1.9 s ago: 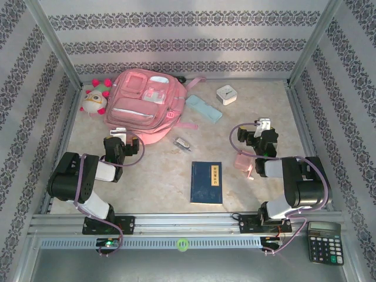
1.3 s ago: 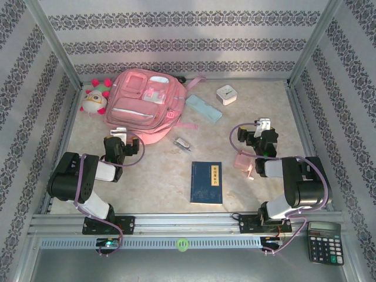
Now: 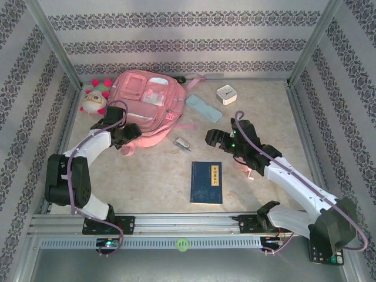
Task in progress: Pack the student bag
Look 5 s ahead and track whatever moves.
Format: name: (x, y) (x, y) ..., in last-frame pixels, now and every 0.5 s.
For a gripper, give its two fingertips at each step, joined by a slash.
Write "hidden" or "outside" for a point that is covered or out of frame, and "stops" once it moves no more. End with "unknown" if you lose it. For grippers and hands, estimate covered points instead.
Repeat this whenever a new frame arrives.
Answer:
pink backpack: (147, 108) (146, 110) (145, 115) (145, 124) (148, 136) (148, 136) (148, 136) (148, 136) (149, 136) (151, 136) (152, 137)
small grey stapler: (183, 144) (183, 144) hidden hidden hidden (204, 129) (204, 129) (204, 129) (204, 129) (204, 129) hidden
robot's left gripper: (125, 142)/(138, 134) (131, 141)/(131, 141) (129, 149)/(129, 149) (130, 155)/(130, 155) (143, 173)/(150, 168) (147, 146)/(158, 153) (160, 140)/(164, 155) (161, 140)/(165, 154) (160, 142)/(160, 142) (149, 133)/(149, 133) (150, 130)/(150, 130)
robot's right gripper: (209, 135)/(227, 142) (191, 146)/(205, 150) (163, 150)/(172, 153) (182, 136)/(191, 140) (195, 127)/(205, 132) (200, 137)/(211, 140) (201, 141)/(213, 142) (203, 144)/(215, 144) (203, 146)/(215, 147) (193, 145)/(201, 139) (187, 144)/(194, 136)

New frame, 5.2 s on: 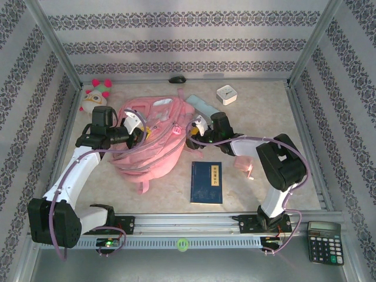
robot's left gripper: (150, 131)/(150, 131) (147, 128)/(147, 128) (150, 129)/(150, 129) (161, 131)/(161, 131) (151, 122)/(166, 135) (154, 135)/(162, 153) (153, 139)/(153, 139) (151, 132)/(151, 132) (160, 131)/(160, 131) stops
robot's right gripper: (185, 140)/(191, 133) (187, 138)/(187, 138) (182, 149)/(183, 149) (175, 162)/(175, 162) (180, 159)/(180, 159) (181, 161)/(182, 161) (183, 158)/(183, 158) (171, 161)/(172, 161) (165, 162)/(171, 161) (188, 141)/(198, 149) (176, 137)/(176, 138)

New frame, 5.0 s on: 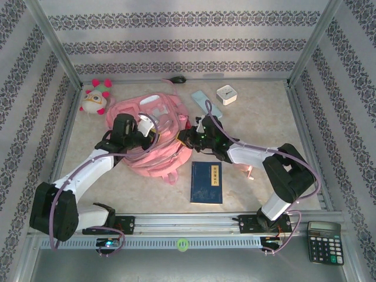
pink backpack: (150, 135) (165, 129) (167, 127) (166, 127) (166, 126) (166, 125) (166, 126) (166, 127) (165, 128) (167, 129) (170, 130)
light blue pencil case: (207, 106) (209, 105) (213, 105) stops
robot's left gripper: (160, 134)/(160, 134) (154, 121)/(161, 126) (144, 153)/(152, 157) (152, 157)/(160, 160) (155, 153)/(161, 155) (159, 150)/(159, 150) (160, 151)/(160, 151) (157, 153)/(157, 153) (163, 160)/(163, 160) (166, 161)/(166, 161) (154, 156)/(154, 156)
robot's right gripper: (176, 137)/(177, 138) (171, 141)/(171, 141) (169, 136)/(169, 136) (167, 137)/(167, 137) (165, 136)/(166, 137) (165, 136)/(166, 136) (167, 138)/(167, 138) (163, 143)/(167, 145) (167, 147)/(168, 147) (169, 148)/(169, 149) (183, 152)/(183, 153)

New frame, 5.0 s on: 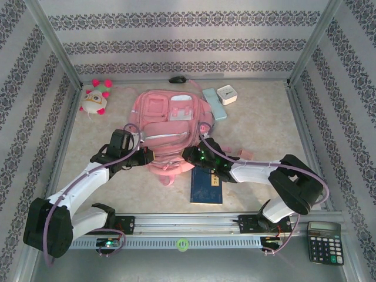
pink backpack: (170, 130) (171, 131) (171, 131) (171, 131) (172, 131) (175, 131) (182, 129) (184, 130) (184, 130) (185, 130) (186, 135)
light blue pencil case: (214, 104) (214, 104) (214, 104) (214, 104) (214, 104) (217, 104) (223, 103) stops
white square clock: (227, 95) (227, 95) (227, 95) (227, 95) (227, 95) (228, 94) (233, 93) stops
robot's left gripper: (154, 156)/(154, 156) (158, 160)/(164, 161) (163, 168)/(170, 170) (170, 164)/(175, 165) (168, 162)/(168, 162) (156, 160)/(156, 160) (155, 156)/(155, 156) (163, 159)/(163, 159) (165, 159)/(165, 159) (162, 158)/(162, 158) (148, 148)/(148, 148)
robot's right gripper: (183, 152)/(183, 153) (182, 149)/(182, 149) (181, 148)/(181, 148) (178, 147)/(178, 147) (180, 147)/(181, 147) (185, 144)/(185, 145) (192, 143)/(199, 144) (178, 151)/(186, 138) (170, 156)/(174, 144) (171, 153)/(171, 153) (180, 154)/(180, 154)

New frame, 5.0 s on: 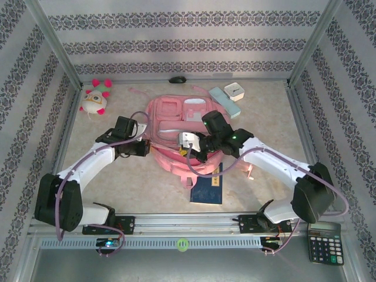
pink backpack: (186, 135) (189, 138) (183, 142) (175, 146) (175, 145) (170, 143) (160, 138) (165, 139) (163, 137) (154, 130) (154, 130)
robot's left gripper: (148, 148)/(148, 148) (148, 136)/(149, 136) (123, 121)/(133, 121) (124, 130)/(134, 129) (138, 151)/(146, 149) (136, 156)/(143, 153) (129, 148)/(138, 144) (156, 162)/(165, 162) (150, 163)/(160, 161) (155, 159)/(164, 158) (181, 179)/(190, 179)
robot's right gripper: (180, 154)/(180, 154) (188, 151)/(188, 151) (167, 148)/(167, 148) (148, 151)/(146, 141) (189, 147)/(202, 145) (193, 137)/(204, 142) (176, 121)/(187, 126) (212, 155)/(223, 160) (188, 165)/(196, 167) (163, 161)/(174, 163) (214, 170)/(224, 175)

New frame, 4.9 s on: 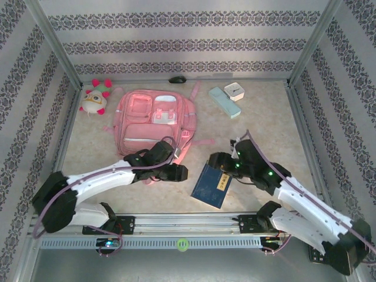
dark blue book: (213, 184) (213, 184) (211, 183) (205, 179) (203, 169) (200, 148) (197, 136) (197, 135) (197, 131) (211, 123) (227, 128)
robot's left gripper: (178, 176)/(187, 176) (189, 185)/(195, 184) (191, 185)/(197, 184) (205, 186)/(210, 186) (202, 176)/(203, 176) (195, 152)/(196, 153) (196, 149)/(197, 150) (194, 146)/(194, 147) (194, 142)/(194, 143) (182, 138)/(188, 144) (142, 136)/(153, 155)
robot's right gripper: (208, 161)/(218, 166) (222, 190)/(229, 195) (219, 190)/(222, 192) (214, 187)/(217, 189) (213, 166)/(221, 171) (203, 139)/(211, 136) (198, 140)/(199, 136) (200, 145)/(203, 139) (201, 147)/(202, 143) (212, 134)/(212, 133) (235, 136)/(236, 137)

